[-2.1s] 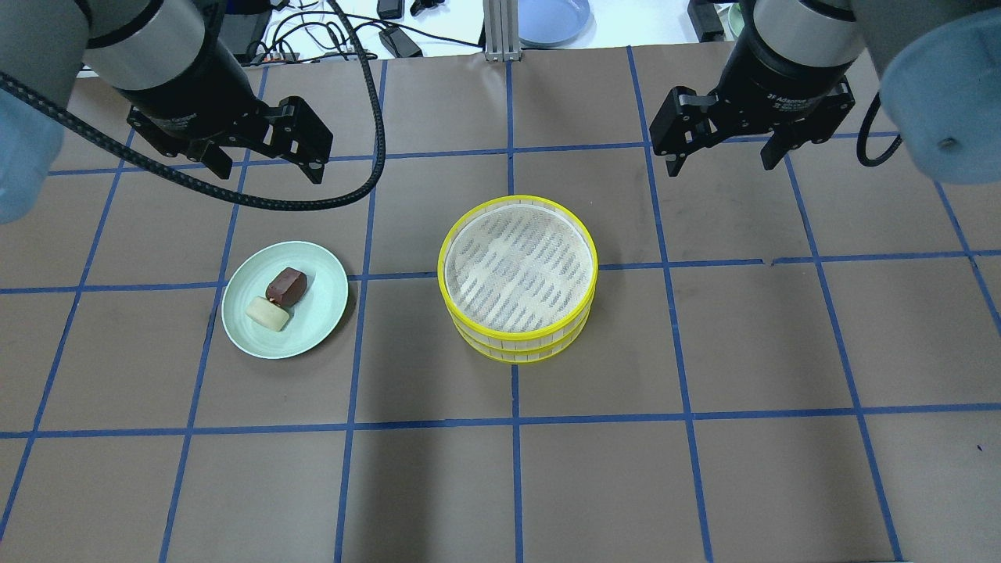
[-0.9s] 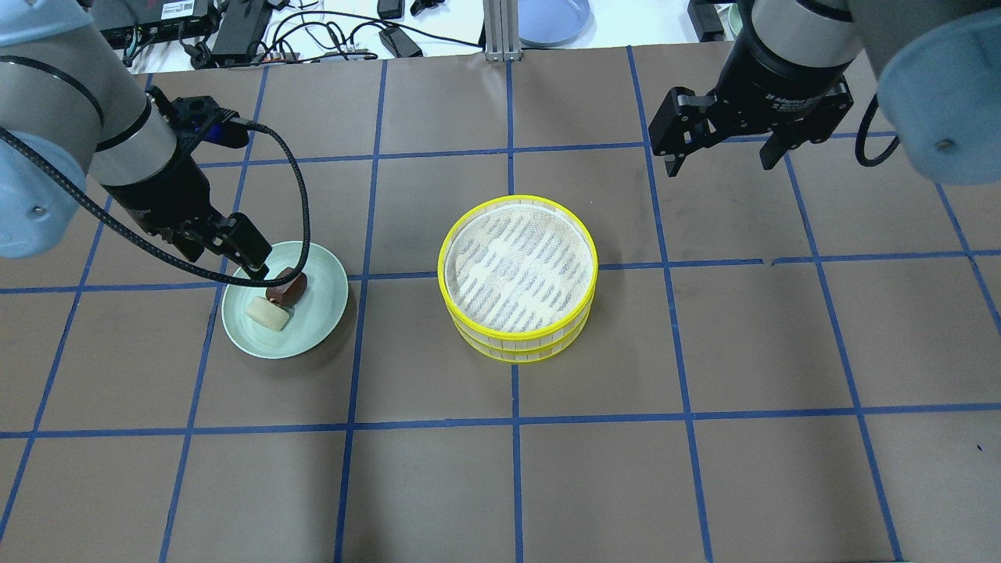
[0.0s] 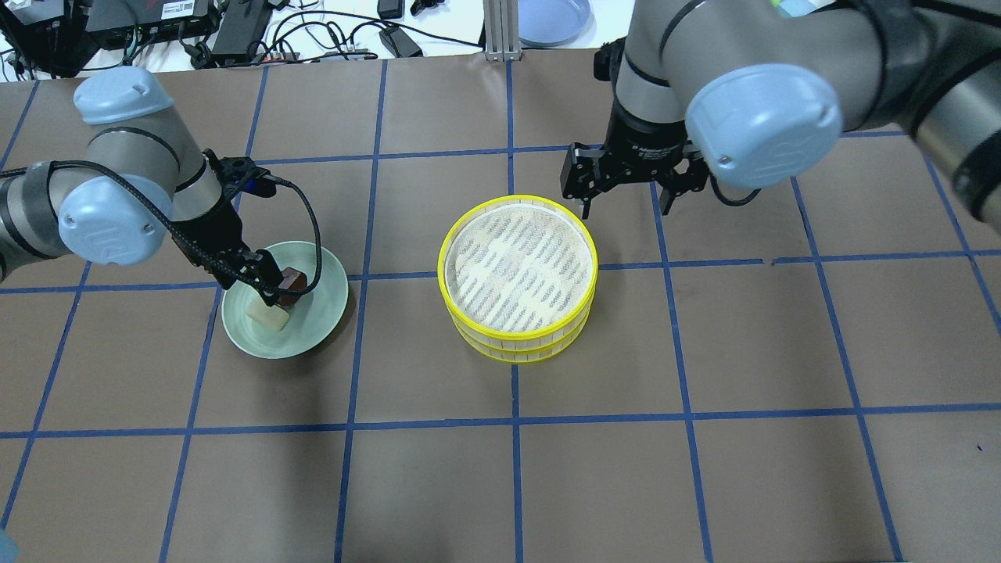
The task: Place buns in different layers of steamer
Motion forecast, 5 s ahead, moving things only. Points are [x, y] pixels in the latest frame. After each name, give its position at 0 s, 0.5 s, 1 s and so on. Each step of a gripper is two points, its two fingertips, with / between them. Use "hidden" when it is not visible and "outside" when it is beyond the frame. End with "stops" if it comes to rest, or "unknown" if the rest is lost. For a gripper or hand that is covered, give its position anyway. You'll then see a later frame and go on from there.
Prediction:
yellow-rimmed steamer tray: [518, 272] [518, 272] [520, 273] [526, 264] [573, 222] [740, 231] [798, 236] [810, 235] stops
white bun: [267, 314] [267, 314] [267, 314] [267, 314] [267, 314] [267, 314] [269, 314] [287, 284] [311, 245] [334, 206] [401, 235]
robot's left gripper: [233, 287]/[274, 302] [244, 289]/[284, 303] [245, 290]/[284, 304] [250, 295]/[287, 309] [253, 310]/[290, 324] [248, 311]/[280, 325] [262, 317]/[268, 320] [252, 292]/[256, 294] [197, 243]/[202, 245] [302, 207]/[309, 210] [434, 224]/[440, 227]
robot's right gripper: [586, 212]/[659, 209] [565, 262]/[621, 260] [581, 277]/[603, 277] [599, 262]/[606, 262] [661, 224]/[668, 225] [833, 218]/[841, 218] [905, 225]/[914, 224] [917, 224]/[926, 224] stops

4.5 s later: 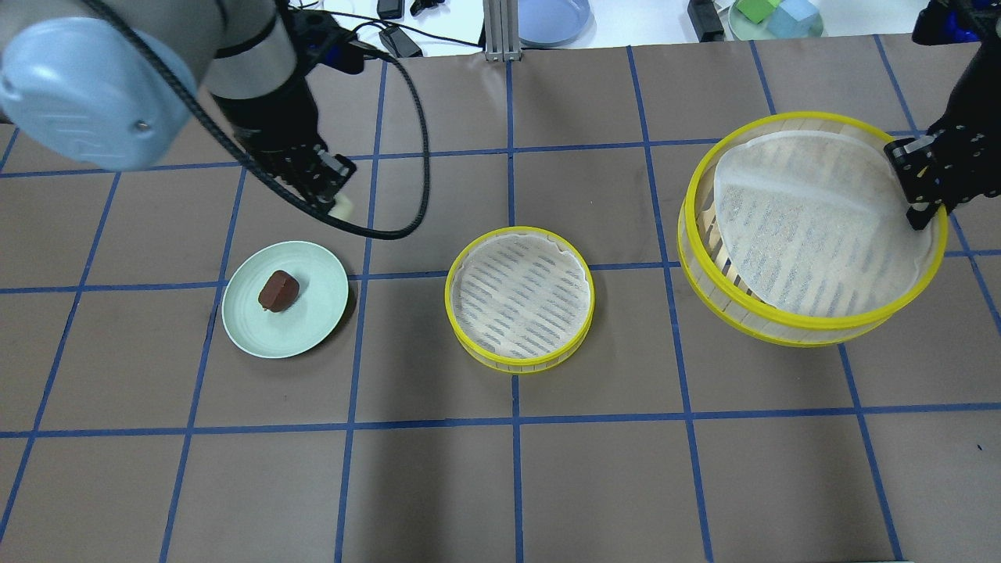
yellow-rimmed steamer tray: [813, 228] [813, 229] [813, 230] [811, 231] [807, 233] [766, 235] [652, 239] [527, 255] [505, 270] [511, 274] [516, 275]
white bun: [336, 203] [406, 238] [475, 272] [494, 291] [488, 305] [479, 314] [479, 314] hidden hidden hidden hidden
robot's left gripper: [317, 207]/[323, 210] [439, 227]/[446, 229] [490, 275]/[496, 276] [498, 285]/[505, 287] [484, 273]/[525, 285] [459, 253]/[513, 269] [327, 219]/[383, 233] [282, 219]/[338, 233] [271, 220]/[327, 235] [228, 248]/[274, 266] [238, 269]/[281, 286]
robot's right gripper: [913, 222]/[922, 221] [913, 222]/[923, 222] [913, 223]/[923, 222] [911, 223]/[920, 223] [908, 227]/[917, 226] [885, 226]/[894, 226] [742, 234]/[749, 234] [587, 255]/[593, 255] [575, 272]/[581, 272] [589, 265]/[595, 265] [596, 266]/[602, 266]

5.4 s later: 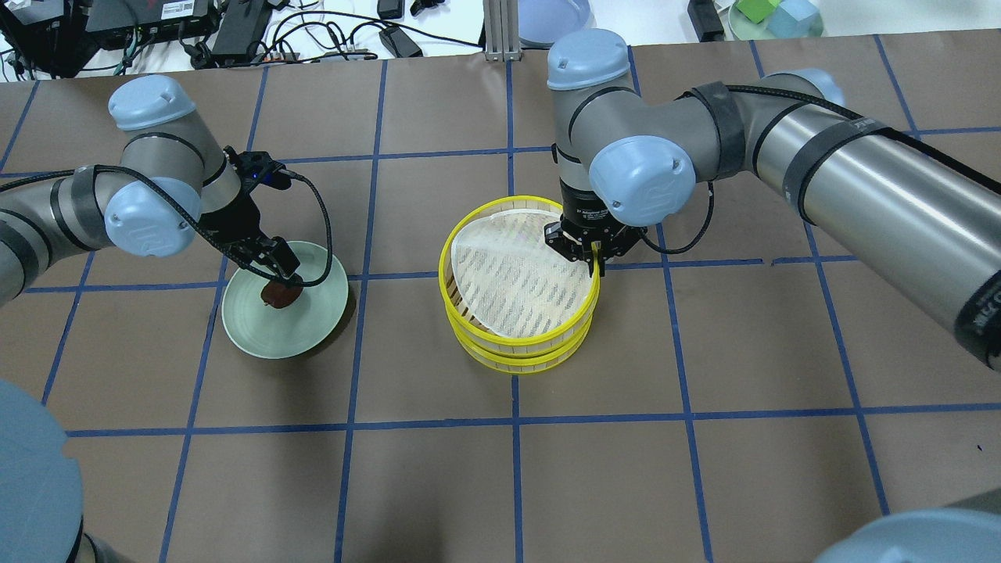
brown bun: [281, 288] [282, 288] [287, 290] [286, 285] [293, 267] [344, 249] [432, 250] [485, 275] [490, 278] stops
robot's left gripper: [251, 267]/[292, 284] [271, 280]/[309, 294] [285, 290]/[300, 295] [291, 285]/[296, 287] [283, 265]/[288, 267] [351, 242]/[357, 243] [435, 244]/[441, 245] [487, 268]/[493, 268] [495, 275]/[510, 276] [468, 265]/[533, 270] [403, 229]/[466, 234]
robot's right gripper: [594, 271]/[600, 270] [595, 280]/[601, 279] [594, 281]/[600, 280] [576, 256]/[630, 251] [604, 181]/[683, 178] [671, 144]/[760, 147] [678, 161]/[767, 159] stops

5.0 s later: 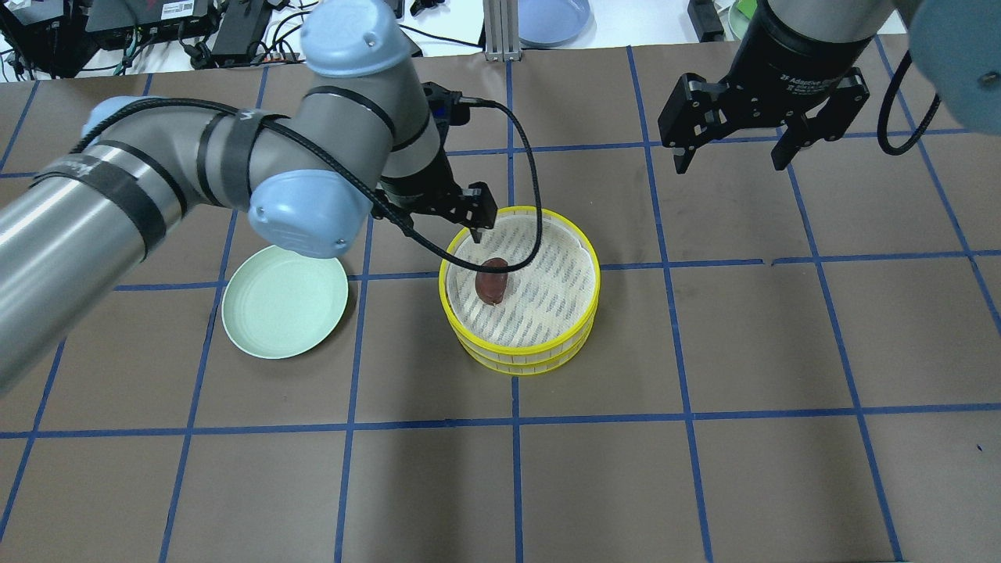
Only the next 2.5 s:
robot's left gripper: [412, 232]/[475, 237] [293, 203]/[358, 212] [236, 189]/[310, 199] [228, 185]/[304, 195] [231, 183]/[308, 193] [238, 183]/[315, 191]

